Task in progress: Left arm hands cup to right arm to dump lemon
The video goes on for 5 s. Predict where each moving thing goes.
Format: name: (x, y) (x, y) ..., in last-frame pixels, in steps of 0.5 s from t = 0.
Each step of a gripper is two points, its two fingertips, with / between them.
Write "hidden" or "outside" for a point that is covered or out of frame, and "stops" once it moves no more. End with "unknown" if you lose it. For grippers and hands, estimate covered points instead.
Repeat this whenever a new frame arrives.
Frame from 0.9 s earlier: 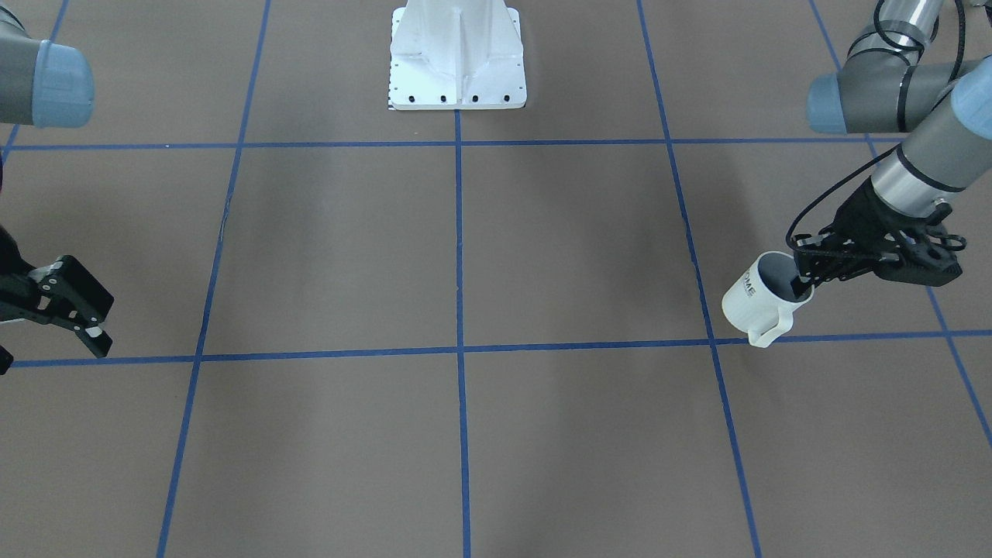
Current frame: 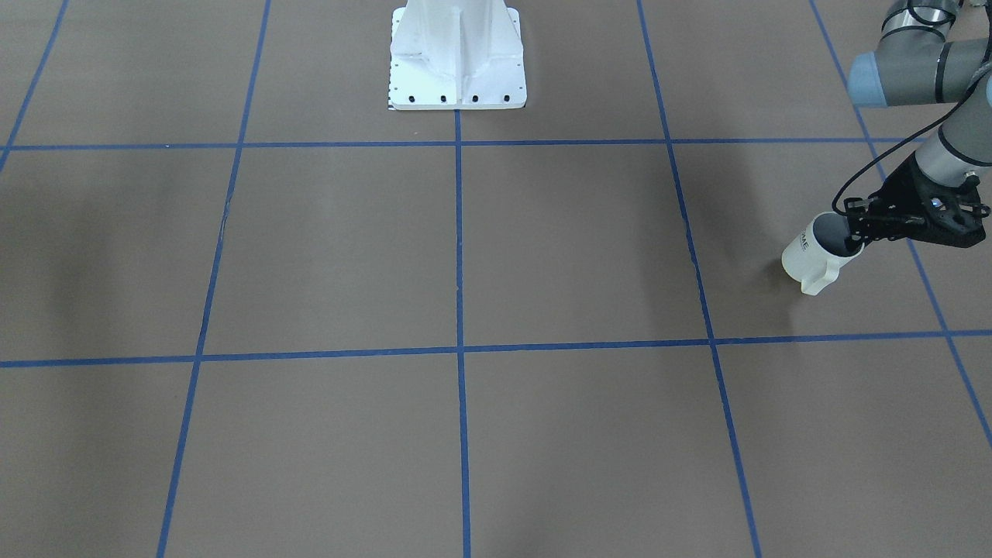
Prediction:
robot's left gripper: (848, 250)/(845, 249) (868, 248)/(837, 242) (942, 245)/(883, 233) outside outside outside stops

